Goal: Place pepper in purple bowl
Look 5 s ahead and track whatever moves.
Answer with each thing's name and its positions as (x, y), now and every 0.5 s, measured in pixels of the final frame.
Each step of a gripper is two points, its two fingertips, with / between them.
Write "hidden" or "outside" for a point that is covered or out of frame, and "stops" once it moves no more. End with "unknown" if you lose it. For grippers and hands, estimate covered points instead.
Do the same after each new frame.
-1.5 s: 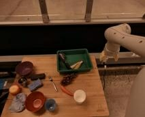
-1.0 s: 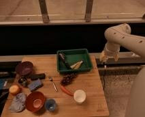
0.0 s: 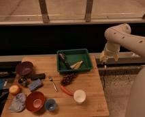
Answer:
robot's right gripper: (100, 60)/(114, 59) (100, 60)/(114, 59) (99, 59)/(113, 59) (86, 60)/(98, 56) (72, 69)/(82, 62) (71, 71)/(81, 64) (65, 79)/(73, 70) (61, 85)/(69, 76) (61, 90)/(70, 81) (63, 93)/(72, 85) (64, 95)/(73, 87)

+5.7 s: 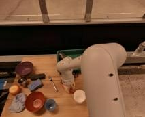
red chili pepper: (68, 89) (69, 88) (64, 79) (55, 64) (51, 57) (47, 56) (44, 54) (32, 54) (26, 60) (23, 64) (22, 65)
robot's right gripper: (68, 92)/(71, 90) (68, 89)/(69, 89) (64, 80)/(65, 79) (55, 66)/(56, 66) (50, 58)/(50, 58) (50, 58)/(50, 58) (45, 57)/(46, 56) (33, 55)/(34, 54) (26, 61)/(27, 60) (24, 67)/(24, 66) (22, 69)/(23, 65)

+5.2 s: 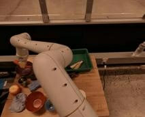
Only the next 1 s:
red chili pepper: (22, 65) (22, 64) (24, 69)
robot's right gripper: (22, 70)/(24, 64) (21, 72)/(25, 60) (21, 71)/(25, 59)

